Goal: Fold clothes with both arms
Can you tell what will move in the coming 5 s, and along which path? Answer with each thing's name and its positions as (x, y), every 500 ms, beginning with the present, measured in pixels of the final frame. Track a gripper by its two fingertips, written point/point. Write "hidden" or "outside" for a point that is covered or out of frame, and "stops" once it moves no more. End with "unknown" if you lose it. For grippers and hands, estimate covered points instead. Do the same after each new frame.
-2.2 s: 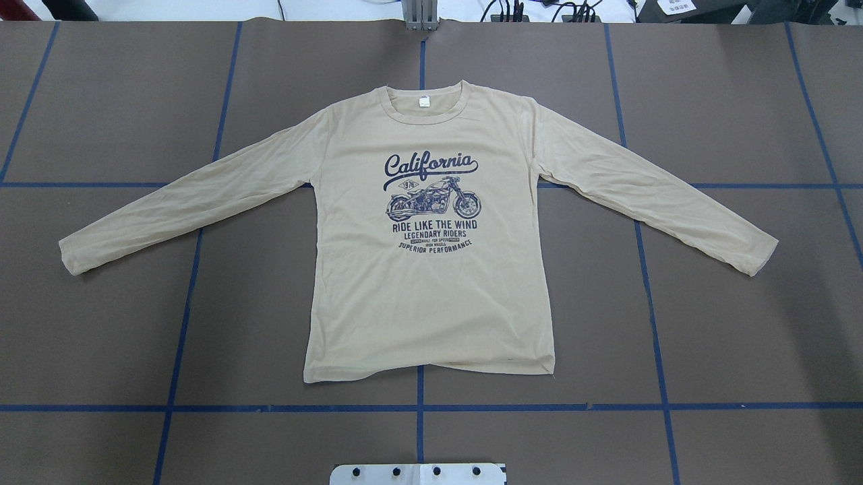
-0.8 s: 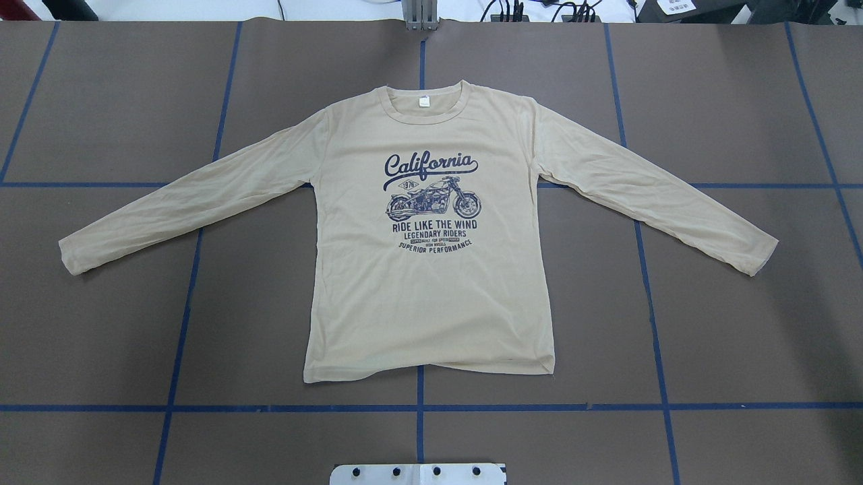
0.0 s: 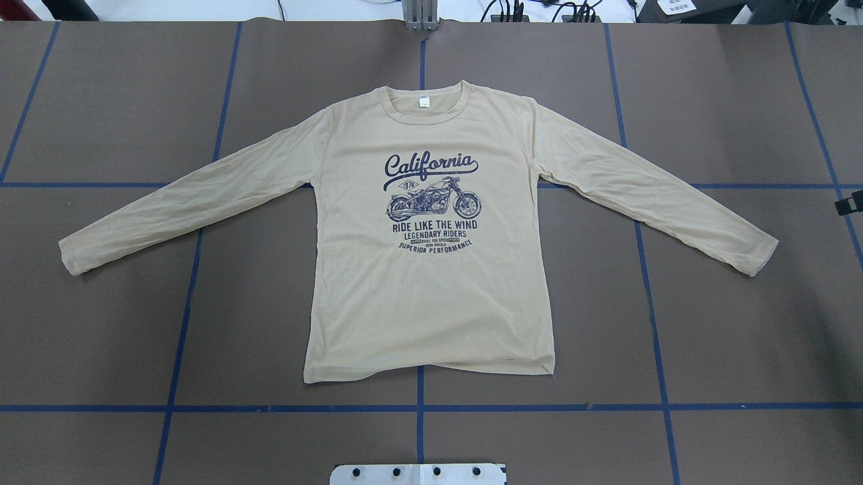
cream long-sleeve shirt: (426, 226) (426, 226) (426, 226) (426, 226) (426, 226) (426, 226) (426, 226) (422, 226) (410, 224) (404, 224) (400, 224)
robot's right gripper: (837, 208)/outside (758, 216)/(800, 217) (734, 237)/(773, 241) (734, 250)/(770, 252) (732, 256)/(764, 258) (745, 257)/(746, 258) (744, 255)/(745, 255) (696, 209)/(697, 209) (601, 135)/(602, 135) (493, 87)/(494, 87) (390, 79)/(391, 79)

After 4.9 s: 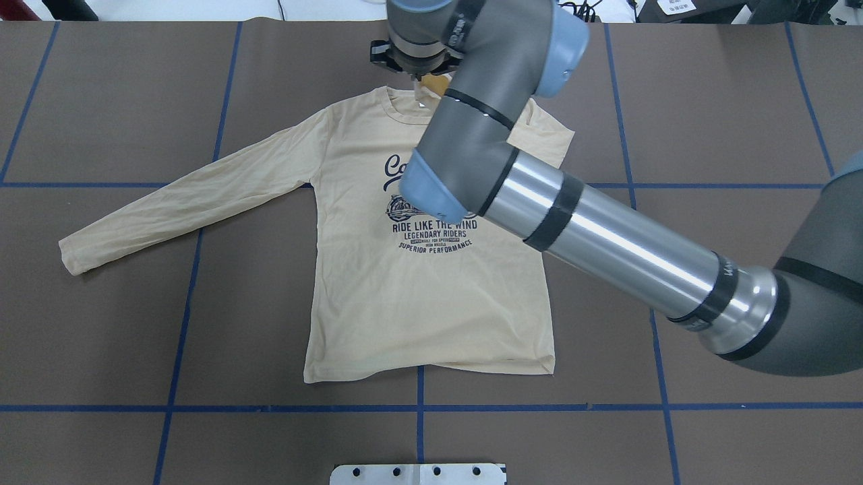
robot's left gripper: outside outside outside outside outside outside outside/(6, 182) outside/(19, 211) (18, 229)/(62, 235) (46, 244)/(84, 247) (57, 247)/(92, 250)
robot's right gripper: (412, 77)/(413, 77) (344, 113)/(345, 113) (320, 137)/(321, 137) (286, 131)/(317, 131) (274, 119)/(324, 120) (353, 93)/(409, 91) (528, 92)/(583, 82) (709, 107)/(760, 90) (804, 126)/(854, 107) (813, 128)/(862, 109) (813, 128)/outside

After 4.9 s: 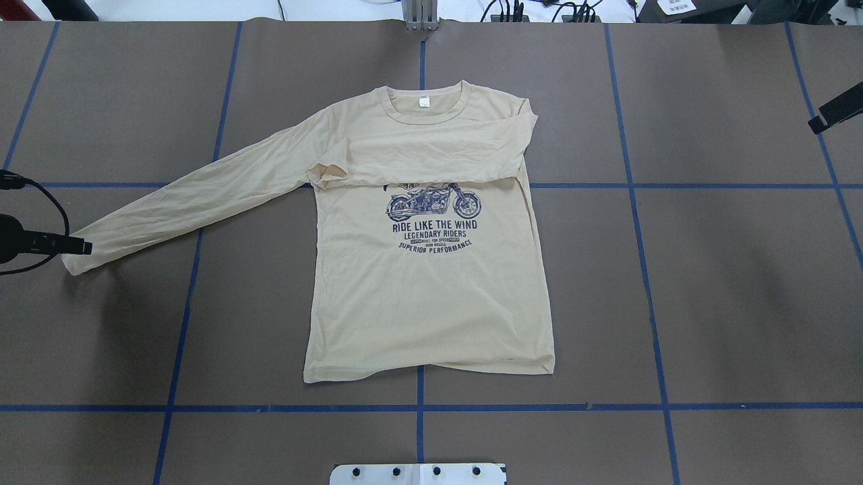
cream long-sleeve shirt: (396, 229) (396, 229) (396, 229) (397, 229) (401, 228) (406, 228) (415, 228) (420, 228) stops
robot's left gripper: (55, 246)/(90, 249) (62, 252)/(97, 255) (69, 256)/(100, 259) (86, 257)/(91, 257) (97, 250)/(98, 250) (171, 197)/(172, 197) (256, 141)/(258, 141) (349, 86)/(351, 86) (439, 104)/(440, 103) (481, 132)/(482, 132) (515, 127)/(517, 126)

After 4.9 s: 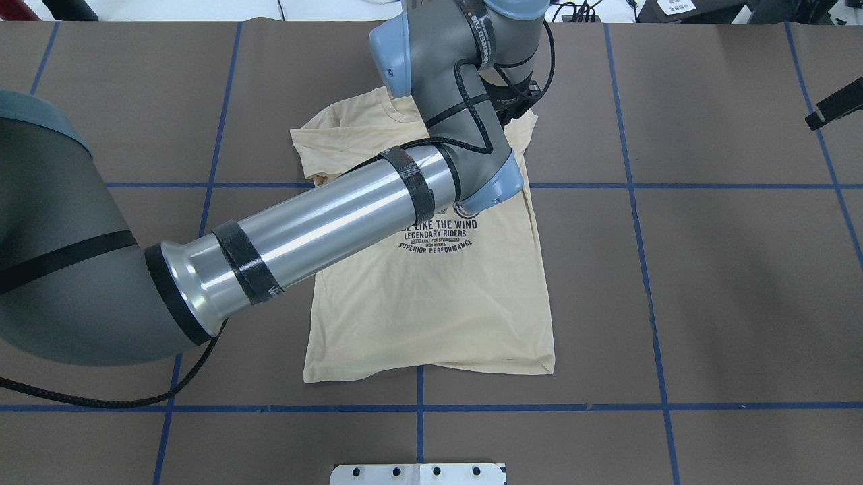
robot's left gripper: (508, 129)/(509, 128) (520, 128)/(543, 116) (509, 129)/(559, 106) (465, 153)/(518, 140) (355, 201)/(406, 196) (292, 250)/(344, 250) (279, 304)/(331, 308) (284, 349)/(334, 352) (296, 359)/(335, 361) (302, 360)/(334, 362) (313, 362)/(326, 362)
robot's right gripper: (811, 124)/(861, 105) (810, 124)/(861, 105) (804, 118)/(856, 101) (743, 129)/(798, 120) (648, 193)/(706, 188) (577, 275)/(636, 271) (553, 327)/(609, 323) (557, 335)/(612, 331) stops

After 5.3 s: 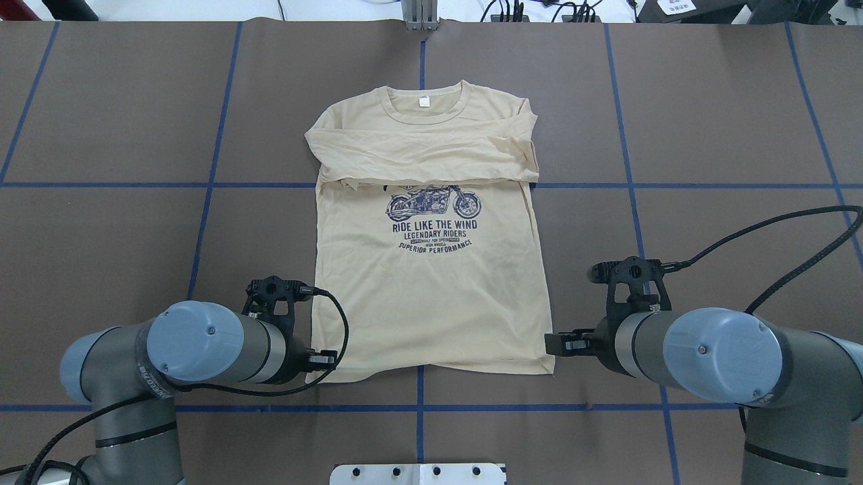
robot's right gripper: (556, 340)/(611, 336) (556, 341)/(611, 337) (556, 342)/(611, 338) (554, 345)/(608, 341) (548, 341)/(601, 337) (548, 343)/(595, 340) (538, 359)/(574, 357) (535, 369)/(565, 367) (538, 369)/(557, 368) (544, 362)/(553, 361) (542, 357)/(558, 355)

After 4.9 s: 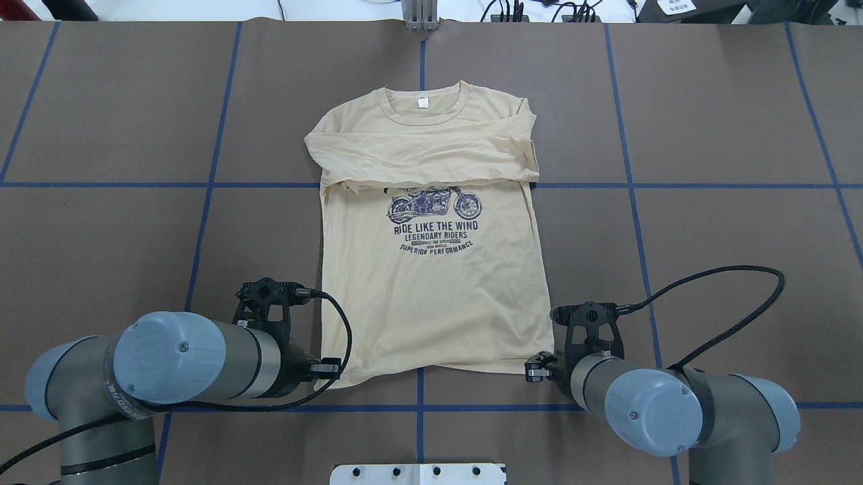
cream long-sleeve shirt: (429, 233) (429, 233) (429, 235) (427, 242) (424, 285) (422, 353) (419, 320) (417, 301) (417, 288) stops
robot's left gripper: (325, 369)/(326, 369) (325, 369)/(325, 369) (325, 369)/(325, 369) (323, 376)/(323, 376) (302, 425)/(302, 425) outside (295, 412)/(296, 412) (295, 316)/(295, 316) (308, 257)/(308, 257) (313, 232)/(313, 232) (308, 218)/(309, 218)
robot's right gripper: (542, 358)/(556, 356) (545, 355)/(557, 354) (549, 354)/(550, 354) (548, 354)/(548, 354) (565, 416)/(565, 416) (583, 452)/(584, 452) (554, 355)/(555, 355) (528, 274)/(529, 274) (525, 238)/(526, 238) (522, 230)/(522, 230) (532, 219)/(533, 219)

